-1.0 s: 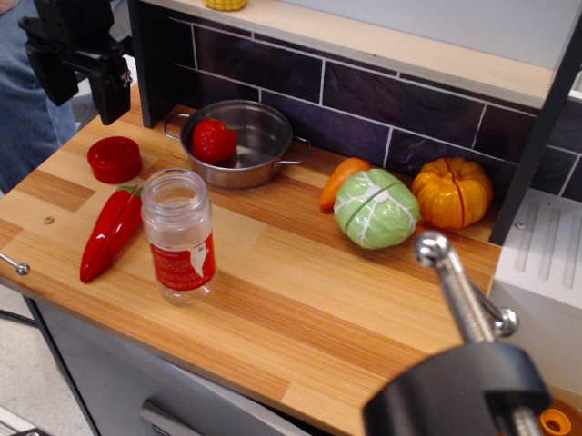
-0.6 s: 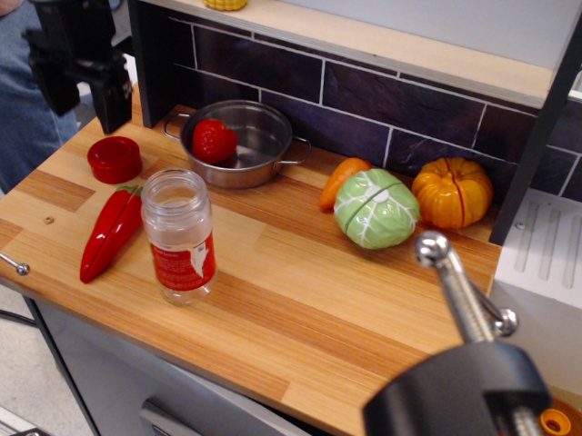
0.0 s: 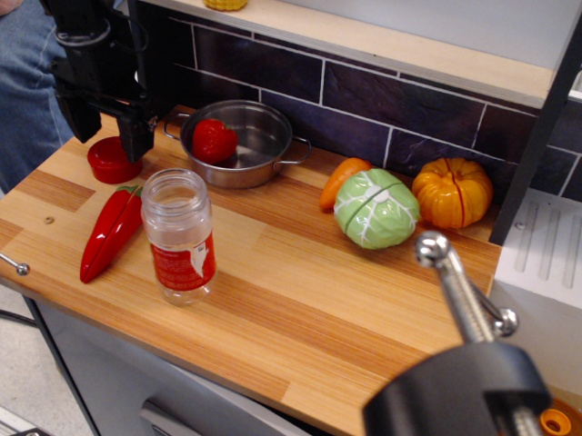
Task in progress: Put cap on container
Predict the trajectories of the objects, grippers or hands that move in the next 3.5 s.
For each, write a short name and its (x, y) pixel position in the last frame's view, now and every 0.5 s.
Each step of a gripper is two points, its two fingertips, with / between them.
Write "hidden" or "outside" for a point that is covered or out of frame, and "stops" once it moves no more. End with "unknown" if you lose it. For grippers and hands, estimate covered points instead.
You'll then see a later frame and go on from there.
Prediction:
red cap: (115, 160) (116, 160) (118, 154) (86, 102) (95, 83) (117, 133) (150, 165) (166, 153)
black robot gripper: (87, 138)/(135, 158) (85, 160)/(133, 182) (90, 159)/(136, 176) (57, 109)/(107, 123) (58, 90)/(121, 109) (76, 141)/(147, 165) (110, 174)/(179, 199) (125, 164)/(195, 187)

